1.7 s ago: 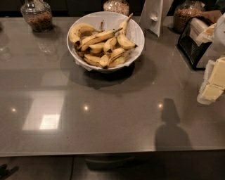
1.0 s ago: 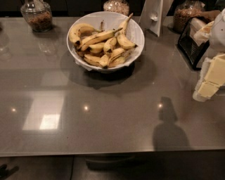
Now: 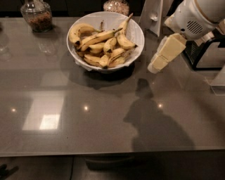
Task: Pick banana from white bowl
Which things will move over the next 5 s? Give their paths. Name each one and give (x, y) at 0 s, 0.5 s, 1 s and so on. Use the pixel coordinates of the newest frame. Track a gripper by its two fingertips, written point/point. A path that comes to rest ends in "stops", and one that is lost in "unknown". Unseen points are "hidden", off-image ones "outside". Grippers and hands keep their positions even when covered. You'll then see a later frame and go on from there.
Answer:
robot gripper: (154, 72)/(150, 68) (143, 63)/(140, 59) (132, 54)/(130, 50) (123, 48)/(121, 44) (117, 47)/(115, 43) (112, 46)/(111, 42) (116, 45)/(116, 40) (124, 42)/(124, 36) (129, 37)/(129, 33) (126, 41)/(126, 35) (123, 42)/(123, 36)

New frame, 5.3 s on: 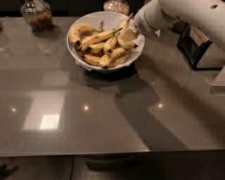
yellow banana: (125, 34) (125, 34) (125, 34) (125, 34) (125, 34) (125, 34) (125, 34) (126, 30) (128, 27) (131, 22) (135, 22)
robot gripper: (121, 42)/(122, 36) (120, 43)/(120, 35) (115, 44)/(117, 36) (113, 45)/(115, 37) (115, 46)/(117, 37) (117, 46)/(119, 38) (119, 46)/(121, 39) (121, 43)/(123, 36) (123, 39)/(125, 32) (127, 37)/(129, 30) (133, 38)/(134, 31)

